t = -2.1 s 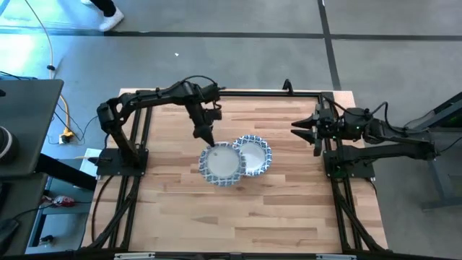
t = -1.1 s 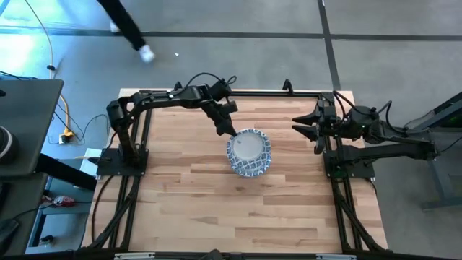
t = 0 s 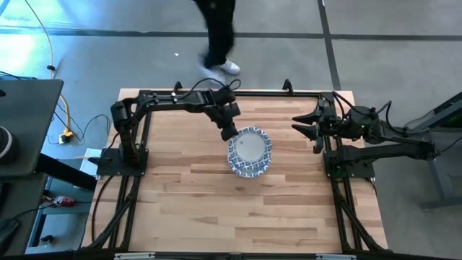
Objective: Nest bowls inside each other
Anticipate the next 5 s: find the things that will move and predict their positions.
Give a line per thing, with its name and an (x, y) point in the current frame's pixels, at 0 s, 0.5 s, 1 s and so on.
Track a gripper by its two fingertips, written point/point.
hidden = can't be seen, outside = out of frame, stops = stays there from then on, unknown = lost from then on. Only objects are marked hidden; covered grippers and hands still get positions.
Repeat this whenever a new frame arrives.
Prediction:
blue patterned paper bowl: (250, 149) (247, 159) stops
robot's left gripper: (237, 133)/(238, 134) (237, 138)/(238, 139) (237, 138)/(239, 145) (230, 130)/(234, 138) (239, 127)/(242, 134) (245, 130)/(246, 133) (246, 138)/(246, 139) (245, 139)/(246, 140) (245, 132)/(243, 138) (231, 126)/(231, 134) (215, 123)/(217, 130)

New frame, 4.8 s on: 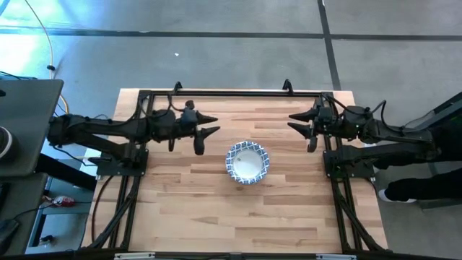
robot's left gripper: (219, 119)/(221, 126) (212, 130)/(215, 137) (200, 133)/(203, 139) (191, 134)/(193, 140) (180, 134)/(182, 140) (177, 137)/(178, 143) (181, 142)/(181, 148) (181, 153)/(180, 160) (181, 157)/(179, 163) (182, 148)/(181, 155) (182, 147)/(181, 154)
robot's right gripper: (288, 123)/(289, 117) (286, 125)/(287, 119) (286, 125)/(287, 119) (286, 122)/(288, 116) (286, 121)/(288, 115) (281, 120)/(283, 115) (279, 121)/(281, 116) (279, 120)/(281, 115) (279, 130)/(280, 125) (279, 140)/(279, 133) (273, 134)/(273, 128)

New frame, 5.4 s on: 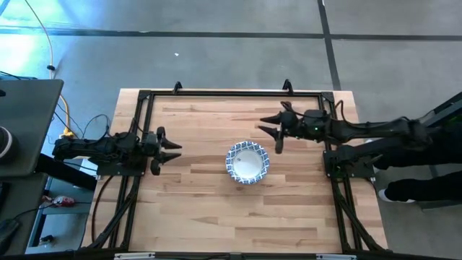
robot's left gripper: (182, 148)/(181, 154) (182, 150)/(181, 156) (182, 147)/(181, 153) (182, 145)/(182, 151) (182, 144)/(182, 150) (181, 141)/(182, 146) (180, 137)/(180, 143) (180, 145)/(179, 151) stops
robot's right gripper: (260, 128)/(261, 122) (272, 123)/(274, 116) (301, 118)/(303, 112) (312, 118)/(314, 112) (311, 123)/(313, 118) (301, 134)/(302, 128) (296, 148)/(296, 142) (293, 155)/(292, 149) stops

